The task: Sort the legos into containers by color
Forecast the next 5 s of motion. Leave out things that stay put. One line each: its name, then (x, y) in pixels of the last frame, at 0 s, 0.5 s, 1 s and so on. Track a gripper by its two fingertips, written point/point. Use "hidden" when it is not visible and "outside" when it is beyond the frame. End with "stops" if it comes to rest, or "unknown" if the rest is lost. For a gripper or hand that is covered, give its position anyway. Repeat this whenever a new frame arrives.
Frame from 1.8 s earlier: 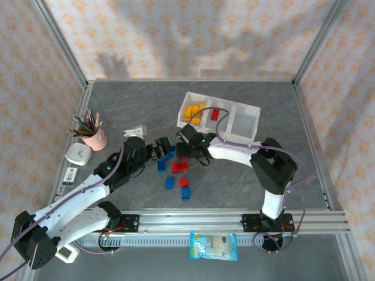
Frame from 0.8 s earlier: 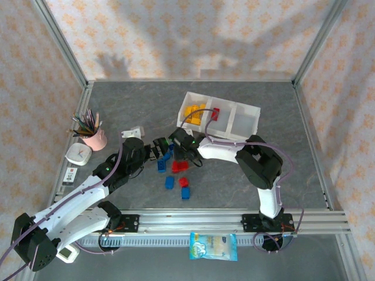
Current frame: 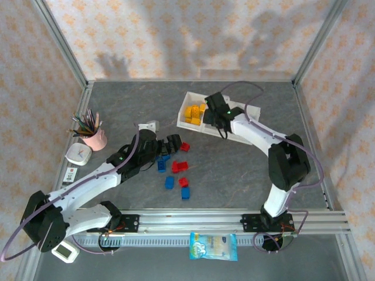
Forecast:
long red lego brick: (183, 146) (183, 146) (183, 146) (183, 146) (183, 146) hidden hidden hidden hidden hidden (224, 118)
robot's left gripper: (160, 142)/(178, 138) (168, 135)/(186, 132) (167, 133)/(185, 130) (158, 133)/(177, 130) (146, 143)/(165, 138) (145, 146)/(164, 141) (143, 146)/(162, 140) (144, 146)/(163, 141) (155, 148)/(173, 143) (168, 139)/(186, 136) (168, 137)/(187, 134)
robot's right gripper: (209, 118)/(220, 120) (215, 109)/(226, 111) (213, 105)/(228, 107) (194, 118)/(212, 118) (183, 142)/(199, 140) (183, 151)/(197, 147) (179, 143)/(189, 140) (183, 144)/(188, 142) (203, 126)/(208, 126) (217, 108)/(222, 109) (214, 108)/(224, 110)

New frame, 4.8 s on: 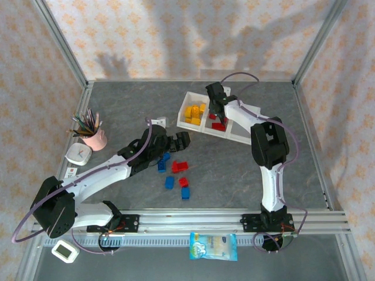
small red lego brick: (183, 166) (183, 166) hidden hidden hidden hidden hidden hidden hidden (191, 159) (191, 159)
robot's left gripper: (168, 138)/(187, 135) (163, 134)/(181, 131) (145, 144)/(164, 139) (135, 152)/(154, 145) (128, 155)/(146, 147) (127, 157)/(145, 148) (126, 157)/(144, 148) (123, 158)/(141, 148) (124, 158)/(141, 148) (141, 150)/(159, 143) (160, 138)/(178, 133)
robot's right gripper: (216, 108)/(225, 110) (203, 115)/(215, 115) (185, 151)/(198, 148) (173, 165)/(183, 163) (168, 166)/(176, 164) (168, 165)/(175, 163) (169, 166)/(177, 164) (167, 168)/(175, 166) (171, 167)/(175, 166) (198, 127)/(202, 127) (218, 108)/(221, 108)

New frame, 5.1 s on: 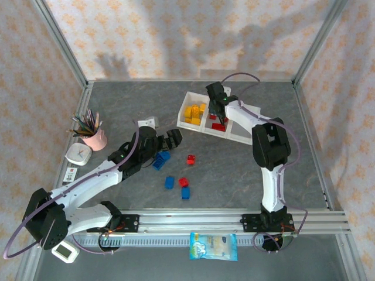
small red lego brick: (191, 159) (191, 159) (191, 159) (191, 159) hidden hidden hidden hidden (212, 122) stops
robot's left gripper: (161, 137)/(178, 132) (158, 134)/(175, 129) (142, 145)/(159, 138) (139, 152)/(156, 145) (140, 153)/(157, 146) (144, 152)/(161, 146) (155, 143)/(173, 138) (158, 138)/(175, 133) (152, 138)/(169, 133) (140, 153)/(157, 147) (138, 157)/(155, 150)
robot's right gripper: (218, 108)/(222, 109) (213, 106)/(222, 107) (189, 141)/(203, 140) (184, 157)/(198, 156) (189, 159)/(197, 159) (193, 152)/(199, 152) (217, 115)/(222, 116) (212, 109)/(221, 111) (197, 125)/(210, 126) (179, 166)/(194, 163) (179, 180)/(192, 176)

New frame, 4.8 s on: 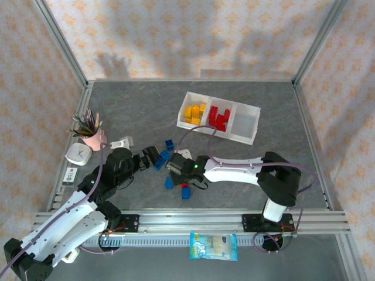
small red lego brick: (183, 182) hidden hidden hidden hidden hidden (220, 111) stops
blue lego brick: (169, 145) (169, 145) (169, 145) (169, 145) (169, 145) (169, 145) (169, 145) hidden hidden hidden (175, 140)
robot's left gripper: (138, 157)/(155, 150) (138, 157)/(155, 150) (138, 158)/(156, 150) (150, 146)/(168, 141) (160, 136)/(177, 132) (160, 133)/(177, 129) (151, 137)/(168, 131) (135, 152)/(151, 144) (131, 154)/(148, 145) (132, 155)/(149, 146) (136, 154)/(153, 146)
robot's right gripper: (176, 177)/(191, 172) (180, 179)/(189, 177) (182, 176)/(187, 174) (203, 132)/(209, 133) (216, 109)/(221, 110) (215, 102)/(225, 104) (194, 119)/(208, 119) (168, 148)/(184, 145) (161, 142)/(173, 140) (166, 141)/(173, 140) (172, 135)/(178, 134)

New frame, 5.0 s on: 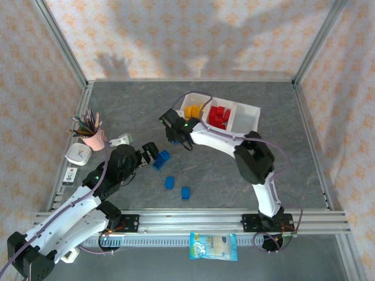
blue lego brick: (175, 140) hidden (237, 119) (238, 118) stops
blue lego brick: (165, 155) (165, 155) (165, 155) (165, 155) (165, 155) (165, 155) (165, 155) (165, 155) (168, 155) (169, 155) (186, 141)
robot's left gripper: (136, 154)/(153, 146) (155, 143)/(172, 137) (179, 133)/(197, 131) (182, 130)/(199, 128) (178, 128)/(196, 125) (148, 140)/(166, 135) (132, 151)/(149, 142) (130, 153)/(148, 144) (130, 153)/(148, 144) (131, 153)/(149, 145) (138, 151)/(156, 143)
robot's right gripper: (173, 135)/(179, 134) (210, 120)/(216, 121) (239, 114)/(244, 116) (241, 108)/(248, 111) (231, 106)/(242, 110) (191, 132)/(206, 132) (164, 152)/(180, 148) (158, 153)/(172, 148) (163, 152)/(173, 149) (165, 151)/(171, 149) (177, 137)/(182, 136)

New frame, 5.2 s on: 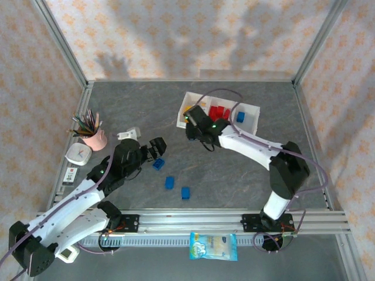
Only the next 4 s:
blue lego brick: (193, 136) (229, 127) (240, 124) stops
robot's left gripper: (145, 147)/(162, 141) (170, 140)/(188, 137) (176, 136)/(193, 134) (175, 135)/(193, 133) (154, 138)/(172, 133) (130, 152)/(147, 142) (125, 155)/(141, 144) (124, 155)/(140, 144) (131, 153)/(149, 143)
robot's right gripper: (191, 130)/(196, 130) (232, 119)/(237, 121) (242, 120)/(246, 122) (238, 114)/(247, 118) (201, 121)/(214, 122) (161, 149)/(176, 143) (150, 154)/(162, 147) (154, 152)/(159, 148) (163, 146)/(168, 144)

